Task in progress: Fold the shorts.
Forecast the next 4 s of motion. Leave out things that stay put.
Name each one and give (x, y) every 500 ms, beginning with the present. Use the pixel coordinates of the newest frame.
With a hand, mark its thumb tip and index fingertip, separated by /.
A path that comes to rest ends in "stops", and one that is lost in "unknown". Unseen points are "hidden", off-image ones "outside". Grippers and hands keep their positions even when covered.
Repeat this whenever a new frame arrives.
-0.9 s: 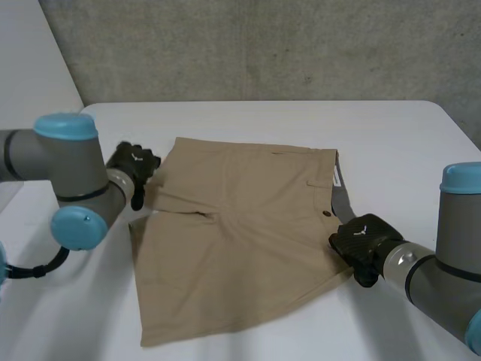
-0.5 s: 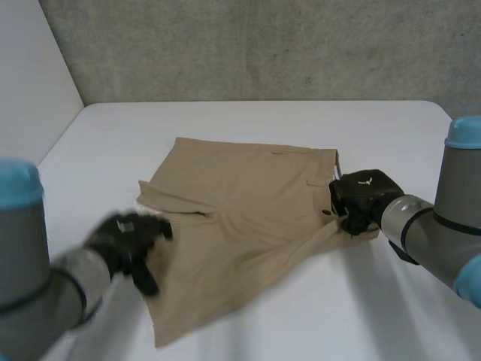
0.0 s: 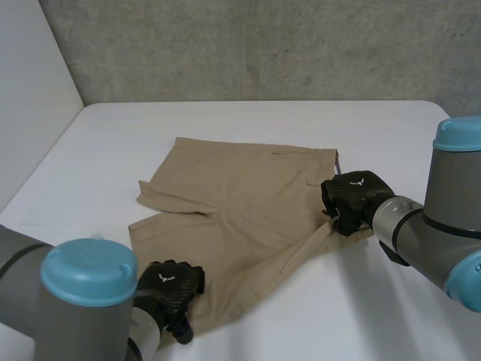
khaki shorts: (236, 224) (239, 211) (252, 232) (252, 205) (249, 200) (252, 203) (266, 206) (268, 212) (252, 218)
left black-gloved robot hand: (186, 340)/(201, 289) (166, 292)/(178, 250) (165, 265)/(181, 232) (184, 176)/(193, 153) (172, 186)/(185, 145) (154, 216)/(172, 159) (143, 212)/(161, 149) (159, 187)/(173, 116) (185, 178)/(198, 108)
right black-gloved robot hand: (337, 226)/(327, 210) (349, 230)/(334, 214) (363, 242)/(341, 222) (332, 184)/(319, 162) (333, 205)/(318, 166) (351, 224)/(338, 185) (355, 191)/(346, 170) (305, 173)/(280, 131) (254, 193)/(221, 127)

